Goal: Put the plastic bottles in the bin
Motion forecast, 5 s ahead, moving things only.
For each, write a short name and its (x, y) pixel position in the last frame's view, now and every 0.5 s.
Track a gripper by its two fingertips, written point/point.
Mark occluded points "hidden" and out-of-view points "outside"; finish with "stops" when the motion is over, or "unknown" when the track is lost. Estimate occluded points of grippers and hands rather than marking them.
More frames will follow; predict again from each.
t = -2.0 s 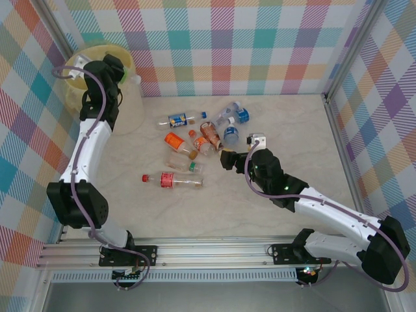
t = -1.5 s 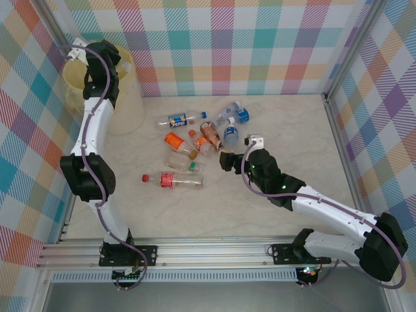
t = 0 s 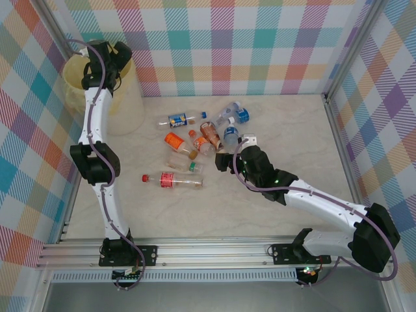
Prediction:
clear bottle with green neck band: (183, 164) (183, 164) (183, 164) (183, 164) (183, 164) (182, 163) (182, 158) (179, 146) (167, 127) (141, 81) hidden
robot's left gripper: (105, 64)/(118, 45) (107, 74)/(123, 53) (155, 138)/(171, 120) (161, 157)/(173, 141) (165, 160)/(174, 146) (169, 159)/(176, 147) (171, 153)/(176, 143) (162, 136)/(168, 126) (148, 113)/(157, 104) (124, 61)/(135, 52) (88, 35)/(100, 26)
robot's right gripper: (221, 151)/(244, 150) (222, 151)/(245, 151) (223, 151)/(246, 152) (203, 185)/(218, 168) (197, 193)/(208, 173) (197, 191)/(209, 171) (198, 191)/(209, 171) (195, 188)/(207, 167) (196, 174)/(212, 155) (200, 162)/(219, 145) (204, 162)/(225, 146)

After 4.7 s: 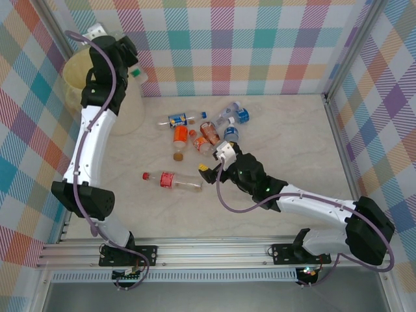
orange-label bottle with gold cap: (180, 141) (174, 141) (171, 141) (173, 142) stops
robot's left gripper: (104, 45)/(115, 36) (80, 35)/(92, 27) (69, 49)/(80, 40) (71, 64)/(90, 45) (79, 69)/(97, 46) (135, 110)/(153, 92) (138, 139)/(156, 122) (136, 144)/(154, 127) (137, 146)/(155, 129) (139, 147)/(157, 130) (162, 143)/(177, 129)
robot's right gripper: (202, 161)/(223, 145) (206, 162)/(226, 147) (207, 162)/(228, 146) (208, 160)/(231, 148) (211, 156)/(234, 148) (229, 147)/(251, 148) (230, 143)/(252, 145) (226, 142)/(246, 145) (226, 143)/(243, 145) (230, 147)/(243, 147) (235, 143)/(248, 143)

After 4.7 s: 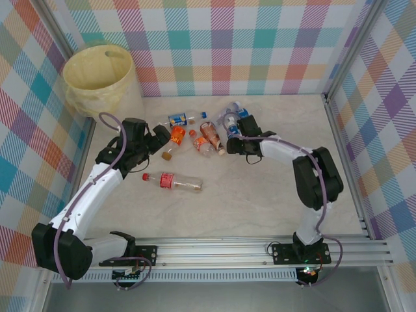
blue-label bottle with white cap: (235, 135) (229, 140) (217, 139) (205, 135) (210, 139) (234, 158) (246, 165) (259, 172) (270, 180) (278, 191) (274, 184)
robot's left gripper: (144, 144)/(161, 128) (177, 139)/(190, 127) (206, 140)/(217, 130) (202, 135)/(212, 127) (196, 134)/(206, 126) (167, 114)/(178, 105) (163, 121)/(176, 109) (153, 138)/(170, 123) (152, 141)/(168, 125) (150, 147)/(167, 132) (149, 148)/(166, 133)
robot's right gripper: (232, 145)/(245, 145) (232, 148)/(245, 148) (211, 152)/(222, 149) (198, 147)/(207, 144) (198, 150)/(213, 143) (217, 138)/(238, 133) (226, 149)/(248, 149) (262, 155)/(283, 166) (262, 153)/(283, 164) (269, 178)/(287, 193) (269, 182)/(282, 193)

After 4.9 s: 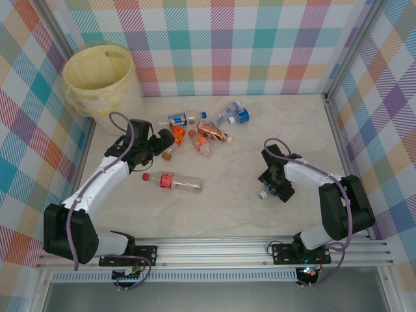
blue-label bottle with white cap: (275, 186) (270, 176) (247, 164) (220, 151) (193, 138) (190, 139) (178, 127) (158, 109) (129, 79) (109, 57) hidden
robot's left gripper: (149, 148)/(166, 132) (153, 147)/(169, 132) (168, 140)/(181, 127) (181, 134)/(191, 125) (183, 119)/(197, 117) (192, 118)/(200, 118) (174, 112)/(184, 109) (139, 92)/(152, 85) (101, 66)/(113, 54) (80, 46)/(91, 33) (70, 57)/(80, 39)
robot's right gripper: (268, 181)/(282, 194) (265, 173)/(274, 179) (232, 144)/(242, 145) (202, 139)/(209, 135) (185, 141)/(189, 137) (182, 145)/(186, 139) (188, 140)/(201, 127) (217, 123)/(240, 115) (234, 123)/(259, 119) (246, 131)/(271, 131) (244, 135)/(269, 135)

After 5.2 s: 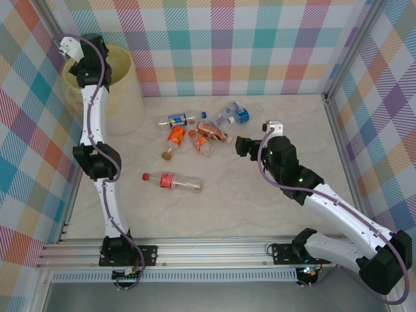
orange-label bottle with gold cap: (174, 142) (174, 142) (174, 142) (174, 142) (174, 142) (174, 142) (174, 142) (172, 139) (169, 127) (163, 109) (135, 85)
robot's left gripper: (72, 64)/(82, 41) (86, 74)/(102, 51) (130, 111)/(151, 97) (148, 137)/(171, 131) (157, 142)/(180, 142) (165, 134)/(183, 138) (165, 133)/(179, 136) (165, 131)/(177, 132) (160, 118)/(172, 118) (153, 98)/(166, 96) (118, 78)/(131, 70)
robot's right gripper: (243, 133)/(268, 134) (242, 132)/(267, 133) (239, 134)/(263, 135) (238, 140)/(261, 142) (249, 142)/(272, 146) (251, 142)/(274, 147) (252, 143)/(275, 147) (242, 144)/(266, 145) (228, 142)/(250, 139) (217, 134)/(239, 129) (213, 132)/(233, 126)

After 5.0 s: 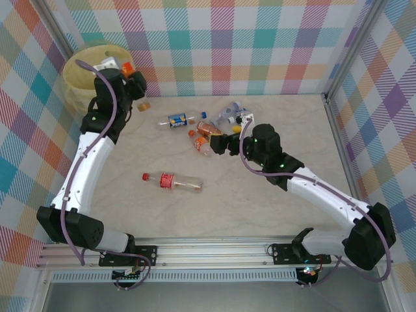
orange-label bottle with gold cap: (135, 85) (111, 67) (93, 52) hidden hidden hidden hidden hidden hidden hidden hidden
robot's left gripper: (117, 78)/(130, 70) (75, 57)/(86, 46) (72, 47)/(82, 36) (88, 48)/(97, 38) (95, 53)/(109, 35) (102, 57)/(119, 38) (128, 97)/(144, 79) (127, 138)/(142, 120) (123, 143)/(139, 124) (123, 144)/(140, 125) (126, 147)/(143, 128)
robot's right gripper: (213, 131)/(234, 126) (222, 134)/(243, 130) (224, 138)/(246, 133) (227, 138)/(250, 134) (230, 139)/(252, 136) (232, 143)/(255, 144) (216, 153)/(236, 149) (204, 152)/(223, 147) (198, 148)/(217, 142) (198, 149)/(213, 144) (199, 149)/(208, 147)

